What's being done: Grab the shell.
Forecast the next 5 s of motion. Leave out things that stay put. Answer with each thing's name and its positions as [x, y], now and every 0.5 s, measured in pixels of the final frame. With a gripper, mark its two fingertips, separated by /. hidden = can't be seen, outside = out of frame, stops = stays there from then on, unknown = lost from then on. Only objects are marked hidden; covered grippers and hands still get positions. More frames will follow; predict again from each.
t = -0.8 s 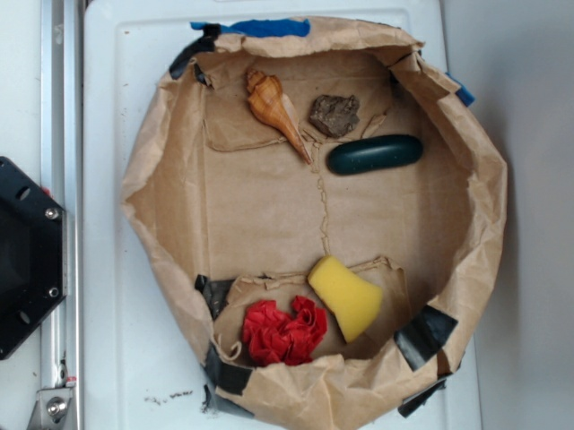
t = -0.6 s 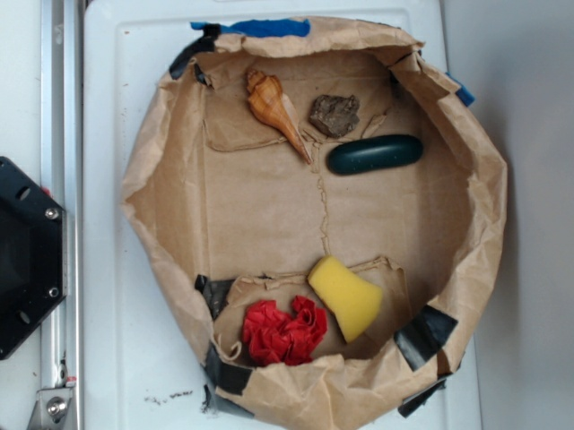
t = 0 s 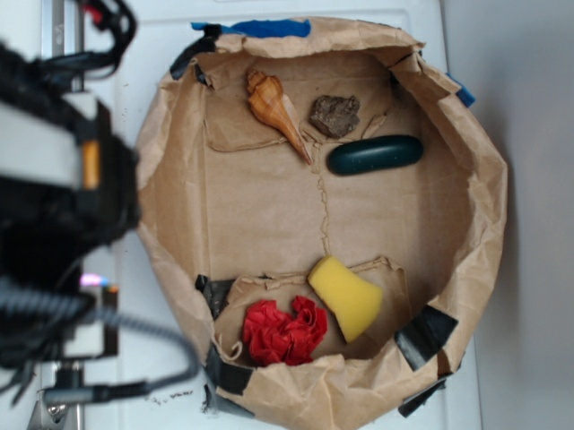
orange spiral seashell: [276, 109] [276, 109] hidden hidden hidden hidden [276, 109] [276, 109] [276, 109] [277, 105] [283, 99]
black robot gripper: [27, 237]/[99, 251] [139, 185]/[211, 206] [213, 151]/[282, 179] [249, 131]/[315, 163] [257, 130]/[317, 163] [243, 115]/[300, 151] [229, 100]/[283, 140] [223, 90]/[277, 130] [225, 84]/[280, 122] [238, 80]/[291, 116] [256, 82]/[300, 112]

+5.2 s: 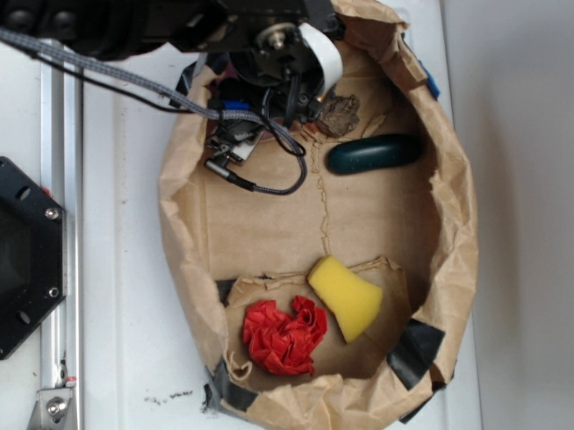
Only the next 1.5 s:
black robot gripper: [264, 84]/[300, 110] [279, 88]/[298, 110] [275, 92]/[294, 114] [268, 92]/[288, 115]

